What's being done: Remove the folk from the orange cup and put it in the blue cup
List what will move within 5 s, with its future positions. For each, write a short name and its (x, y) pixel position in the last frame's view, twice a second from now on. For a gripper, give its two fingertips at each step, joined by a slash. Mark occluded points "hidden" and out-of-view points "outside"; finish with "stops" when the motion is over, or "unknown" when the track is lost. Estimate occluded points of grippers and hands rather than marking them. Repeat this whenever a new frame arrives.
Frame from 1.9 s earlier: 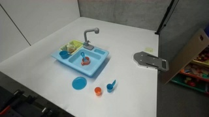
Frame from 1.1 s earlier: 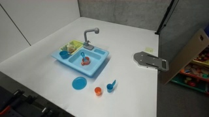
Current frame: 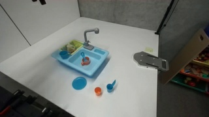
gripper: (44, 4)/(36, 2) (54, 17)/(47, 13) (67, 32)/(61, 26) (77, 43)/(72, 37) (78, 47)/(73, 41) (79, 52)/(74, 45) (83, 55)/(78, 49) (84, 56)/(79, 50) (87, 56)/(81, 51) (86, 57)/(83, 54) (86, 56)/(86, 55)

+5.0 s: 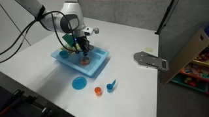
blue plastic fork: (84, 56) (83, 54) (80, 49) (72, 41) (61, 43) (57, 47) (58, 47) (60, 48) (62, 49) (63, 49) (63, 50)
gripper: (86, 56)/(86, 55) (86, 53)/(85, 53) (83, 47)/(82, 47) (74, 39)/(73, 39) (62, 39)/(62, 39) (58, 44)/(57, 43) (59, 44)/(58, 43) (60, 45)/(60, 45) (62, 45)/(62, 44) (63, 46)/(63, 46) (64, 48)/(63, 48)

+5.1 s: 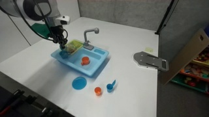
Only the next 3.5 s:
gripper: (64, 49)/(63, 48) (64, 50)/(62, 49) (66, 50)/(60, 46) (67, 48)/(59, 43) (67, 42)/(59, 37) (67, 35)/(58, 29) (59, 24)/(48, 19) (36, 5)/(24, 1)

